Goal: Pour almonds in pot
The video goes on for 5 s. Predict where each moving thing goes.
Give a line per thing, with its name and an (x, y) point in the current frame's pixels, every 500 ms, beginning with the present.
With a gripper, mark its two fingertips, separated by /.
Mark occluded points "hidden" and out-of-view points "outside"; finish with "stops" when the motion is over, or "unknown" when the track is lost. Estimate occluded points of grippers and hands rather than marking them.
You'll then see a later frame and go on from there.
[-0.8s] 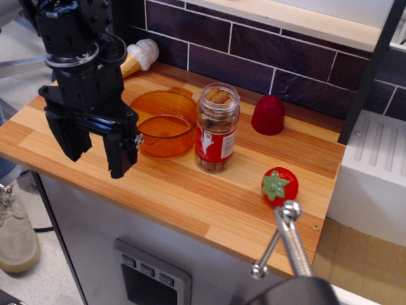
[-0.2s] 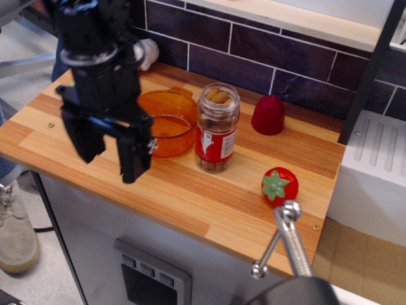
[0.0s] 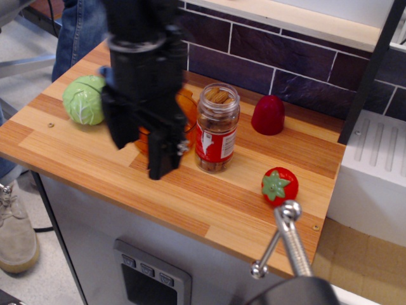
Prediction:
clear almond jar with red label: (216, 129) (216, 129) (216, 129) (216, 129) (216, 129) (216, 129) (211, 126) (209, 118) (217, 119) (217, 107) (216, 82)
transparent orange pot: (164, 123) (164, 123) (164, 123) (164, 123) (164, 123) (164, 123) (160, 121) (155, 117) (153, 116) stops
black robot gripper: (122, 146)/(156, 177) (205, 123)/(215, 165) (263, 121)/(250, 160) (268, 130)/(254, 165) (252, 123)/(240, 155) (237, 118)/(222, 148) (221, 112)/(203, 139) (217, 105)/(200, 131) (222, 105)/(209, 130) (220, 98)/(210, 119) (219, 78)/(211, 95)

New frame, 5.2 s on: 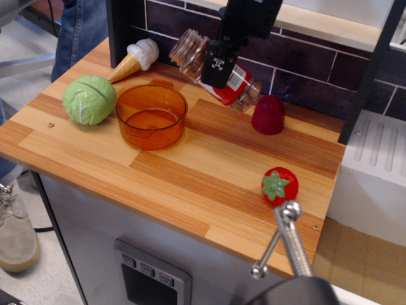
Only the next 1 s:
clear almond jar with red label: (216, 71) (213, 60) (212, 55)
black robot gripper: (219, 69)/(213, 85) (218, 62)/(212, 76) (220, 58)/(214, 72)

